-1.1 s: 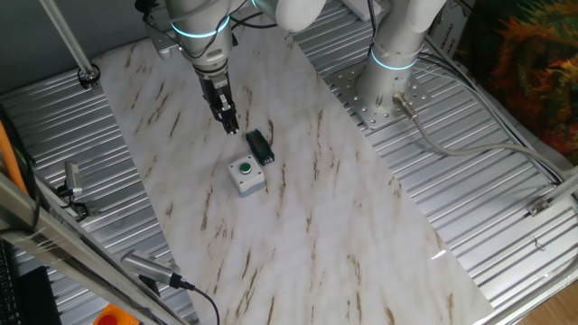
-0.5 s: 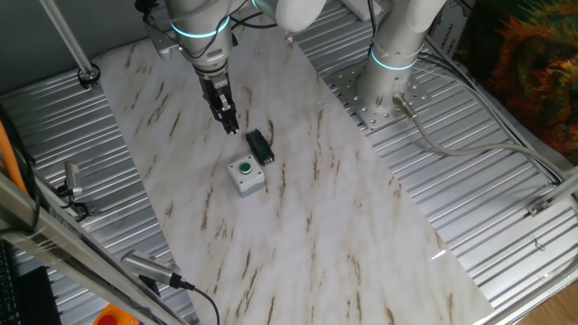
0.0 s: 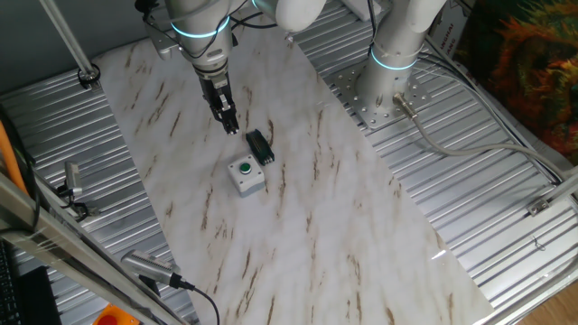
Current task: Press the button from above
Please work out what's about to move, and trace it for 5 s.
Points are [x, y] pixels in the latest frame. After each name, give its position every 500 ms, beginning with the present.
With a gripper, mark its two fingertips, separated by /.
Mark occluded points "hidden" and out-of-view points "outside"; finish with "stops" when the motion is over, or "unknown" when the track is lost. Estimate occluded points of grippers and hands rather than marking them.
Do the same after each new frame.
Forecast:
gripper: [232, 134]/[215, 105] [232, 133]/[216, 105] [227, 130]/[220, 114] [225, 122]/[224, 121] [226, 130]/[226, 130] [223, 132]/[223, 132] [228, 159]/[228, 159] [231, 164]/[231, 164] [242, 167]/[242, 167] [249, 165]/[249, 165] [249, 167]/[249, 167]

